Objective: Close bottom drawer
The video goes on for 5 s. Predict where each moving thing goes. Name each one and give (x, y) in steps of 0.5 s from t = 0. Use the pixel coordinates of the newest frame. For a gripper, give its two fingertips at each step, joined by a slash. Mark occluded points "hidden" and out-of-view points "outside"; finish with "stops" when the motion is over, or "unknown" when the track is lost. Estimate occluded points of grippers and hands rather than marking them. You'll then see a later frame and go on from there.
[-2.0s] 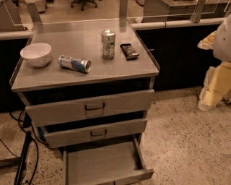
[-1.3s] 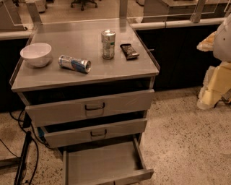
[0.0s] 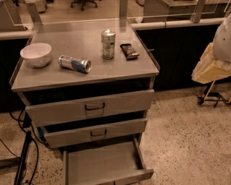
robot gripper with yellow fingers: (193, 75)/(194, 79) (195, 84)/(195, 88) (193, 103)/(193, 107) (188, 126)/(189, 131) (181, 142)/(182, 146) (171, 153)/(172, 157) (168, 158)/(169, 162) (161, 168)/(162, 171) (154, 176)/(156, 179) (150, 180)/(152, 182) (146, 184)/(148, 184)

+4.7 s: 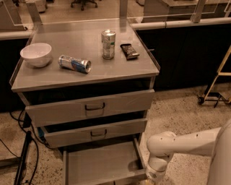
robot gripper with yellow fingers: (146, 184)/(148, 184) (146, 184)/(148, 184) (146, 183)/(147, 184) (145, 182)/(146, 184) (144, 182)/(146, 184) (143, 182)/(145, 184) (143, 182)/(145, 184) (142, 180)/(144, 183) (141, 174)/(143, 177) (141, 176)/(143, 179) (140, 178)/(142, 181)

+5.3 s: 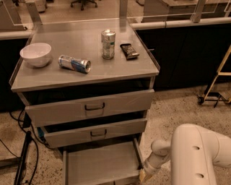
grey drawer with black handle: (103, 164) (103, 164) (103, 164) (103, 164) (103, 164) (103, 164) (103, 164) (102, 161) (102, 159) (102, 157) (101, 155)
robot gripper with yellow fingers: (140, 179)/(142, 182) (139, 170)/(140, 172) (140, 168)/(141, 171) (142, 172)/(144, 175) (143, 175)/(144, 178) (142, 177)/(144, 180) (142, 176)/(143, 179) (142, 171)/(143, 174) (142, 169)/(143, 172) (141, 165)/(142, 168) (140, 162)/(141, 165)

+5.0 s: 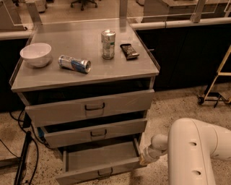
grey drawer with black handle: (101, 155) (101, 155) (101, 155) (101, 153) (100, 149) (100, 148) (100, 145) (100, 143) (99, 141) stops
robot gripper with yellow fingers: (140, 162)/(141, 165) (139, 165)/(140, 168) (138, 168)/(140, 171) (138, 165)/(140, 168) (138, 159)/(139, 161) (138, 158)/(139, 160) (138, 155)/(139, 158) (137, 149)/(139, 151) (137, 147)/(138, 150) (137, 146)/(138, 149) (137, 145)/(139, 148)

